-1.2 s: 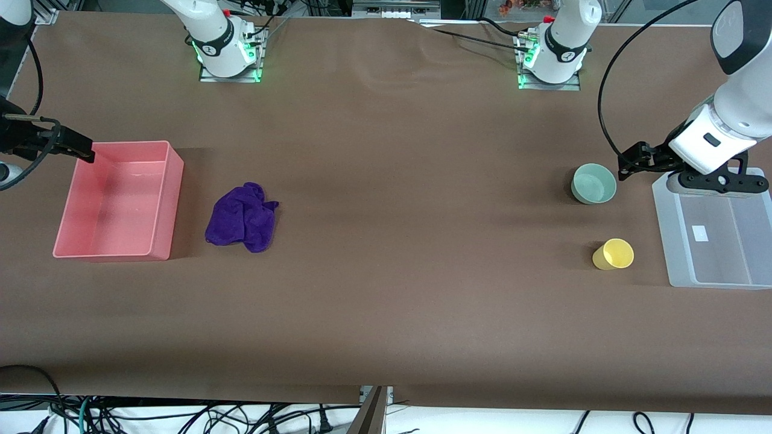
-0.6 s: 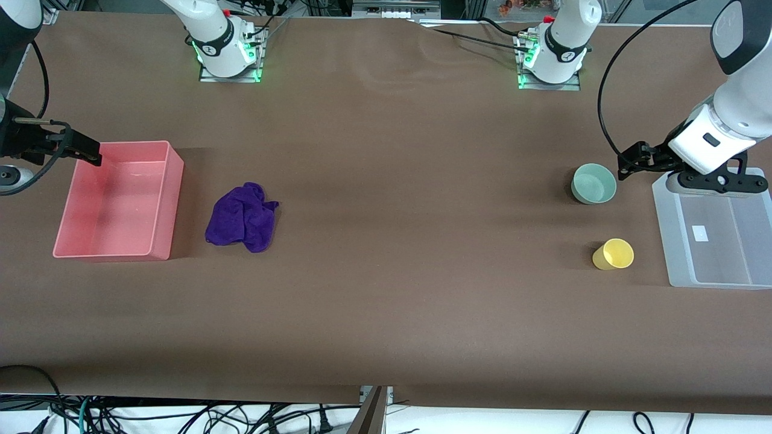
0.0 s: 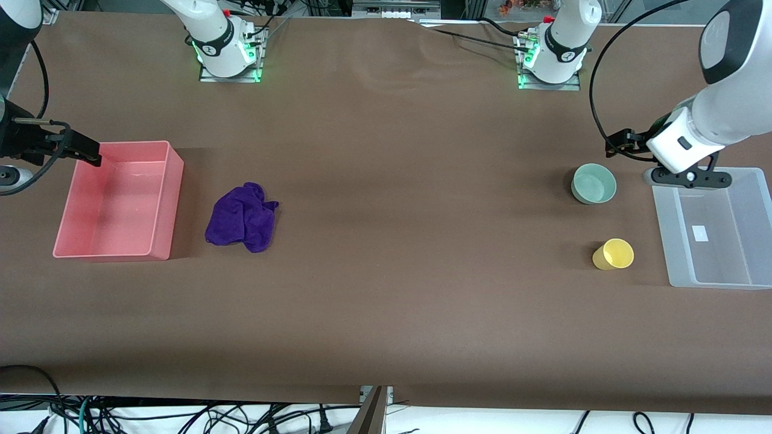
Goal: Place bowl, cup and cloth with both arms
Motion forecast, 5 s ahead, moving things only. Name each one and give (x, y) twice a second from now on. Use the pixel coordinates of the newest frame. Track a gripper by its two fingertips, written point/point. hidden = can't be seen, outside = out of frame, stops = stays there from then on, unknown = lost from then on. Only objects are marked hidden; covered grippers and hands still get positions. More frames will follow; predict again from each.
green bowl: (594, 183) (594, 183) (594, 183) (594, 183) (603, 181) (660, 181) (713, 210) (704, 224) stops
purple cloth: (242, 217) (242, 217) (242, 217) (242, 217) (242, 217) (242, 217) (238, 217) (184, 203) (97, 180) (122, 187) (134, 193)
robot's left gripper: (609, 152)/(652, 156) (614, 163)/(651, 174) (606, 177)/(636, 193) (601, 187)/(613, 195) (614, 193)/(614, 194) (689, 192)/(690, 193) (734, 224)/(735, 224) (721, 235)/(727, 238) (728, 230)/(762, 249) (646, 247)/(680, 256) (621, 255)/(636, 258)
robot's right gripper: (44, 160)/(96, 161) (44, 160)/(96, 161) (70, 177)/(118, 177) (155, 217)/(194, 213) (214, 213)/(247, 210) (229, 209)/(253, 206) (241, 212)/(243, 212) (164, 189)/(167, 189) (68, 166)/(70, 166) (102, 177)/(105, 176) (77, 181)/(104, 172)

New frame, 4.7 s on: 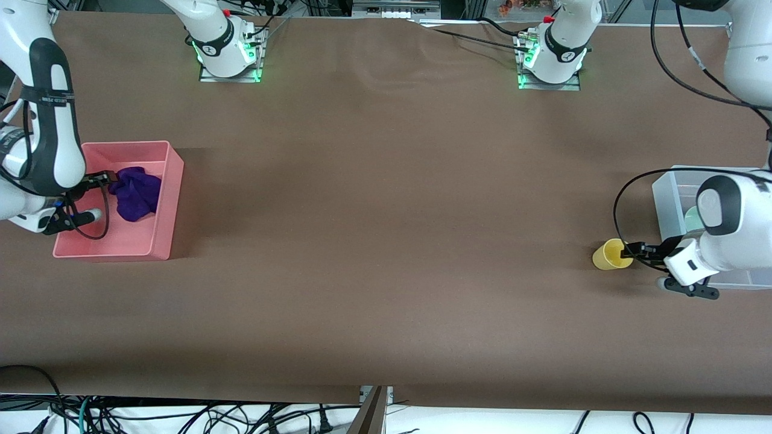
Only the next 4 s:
yellow cup: (613, 254) (615, 253) (638, 244) (698, 225) (714, 224) stops
robot's left gripper: (623, 253)/(652, 260) (624, 256)/(630, 257) (646, 249)/(647, 249) (731, 215)/(733, 216) (723, 229)/(725, 229) (723, 223)/(747, 232) (686, 203)/(729, 221) (659, 204)/(703, 225) (639, 196)/(687, 203)
robot's right gripper: (104, 181)/(116, 177) (57, 172)/(96, 161) (23, 176)/(75, 165) (20, 157)/(75, 149) (35, 156)/(88, 150) stops

